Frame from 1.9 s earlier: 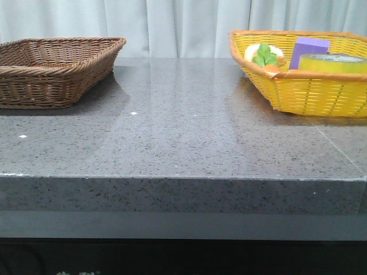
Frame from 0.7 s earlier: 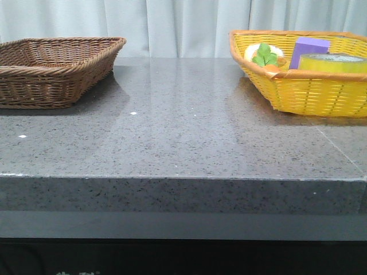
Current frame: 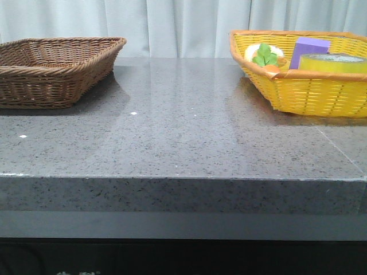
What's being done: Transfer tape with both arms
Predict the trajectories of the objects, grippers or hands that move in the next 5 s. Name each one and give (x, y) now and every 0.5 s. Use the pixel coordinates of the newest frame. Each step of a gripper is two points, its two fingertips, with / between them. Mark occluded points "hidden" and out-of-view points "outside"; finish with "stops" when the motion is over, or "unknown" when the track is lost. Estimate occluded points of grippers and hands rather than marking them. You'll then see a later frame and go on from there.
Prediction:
yellow tape roll: (334, 72) (334, 72) (334, 72) (334, 72) (334, 72) (334, 72) (334, 72) (335, 71) (316, 27) (256, 0) (169, 30)
robot's right gripper: outside outside outside outside outside outside (349, 53)/outside (353, 72)/(366, 73) (358, 45)/outside outside (180, 26)/(193, 25)

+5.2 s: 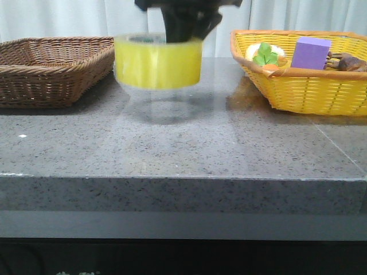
yellow tape roll: (158, 61) (161, 94) (161, 98) (161, 98) (161, 98) (161, 98) (161, 98) (161, 98) (161, 98) (160, 98) (157, 97)
robot's left gripper: outside outside outside outside outside outside outside (123, 15)/(150, 24) (160, 63)/(185, 73) (164, 95)/(187, 107) (172, 100)/(181, 105)
robot's right gripper: (178, 57)/(190, 56) (177, 87)/(192, 84) (171, 18)/(196, 18) outside outside outside stops

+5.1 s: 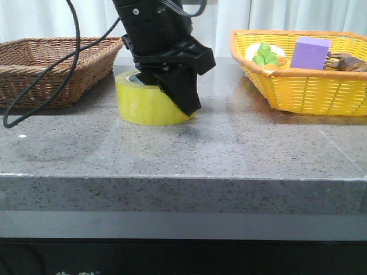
yellow tape roll: (156, 97) (148, 36) (128, 9) (91, 29) (54, 50) (41, 62) (42, 65) stops
robot's left gripper: (172, 100)/(181, 104) (182, 28)/(192, 31) outside outside (54, 52)/(63, 54) (52, 57)/(69, 62) (51, 40)/(70, 43) outside outside outside outside

